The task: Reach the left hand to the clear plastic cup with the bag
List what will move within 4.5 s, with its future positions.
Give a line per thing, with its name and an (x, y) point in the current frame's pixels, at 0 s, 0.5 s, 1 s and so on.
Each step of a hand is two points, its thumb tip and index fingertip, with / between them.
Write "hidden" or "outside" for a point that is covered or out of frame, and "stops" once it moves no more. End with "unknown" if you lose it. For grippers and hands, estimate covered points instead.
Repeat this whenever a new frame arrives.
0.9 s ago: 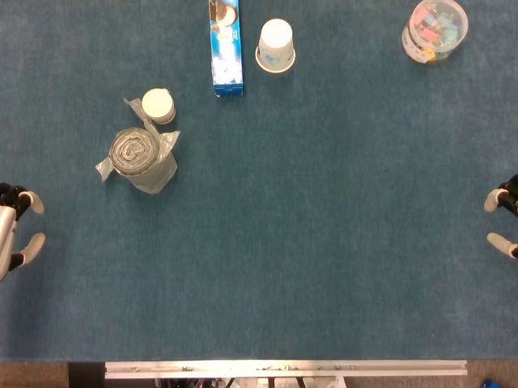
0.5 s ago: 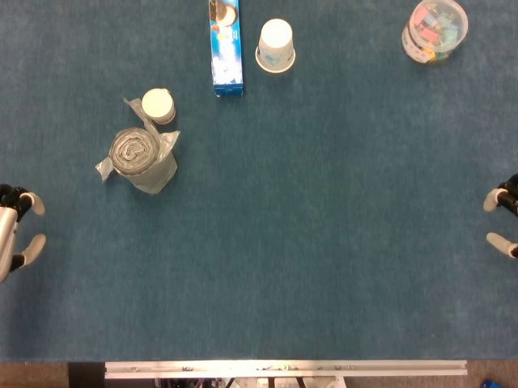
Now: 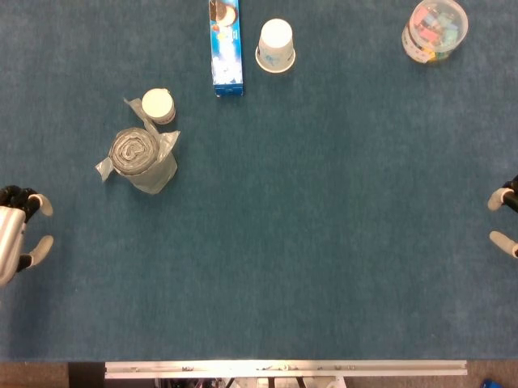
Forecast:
left robot hand: (50, 238)/(50, 213) (60, 234)/(66, 187) (81, 219)/(96, 164) (90, 219)/(108, 153) (104, 218)/(125, 150) (117, 220)/(141, 153) (121, 225)/(147, 157) (128, 221)/(154, 155) (124, 223)/(152, 157) (123, 223)/(152, 157)

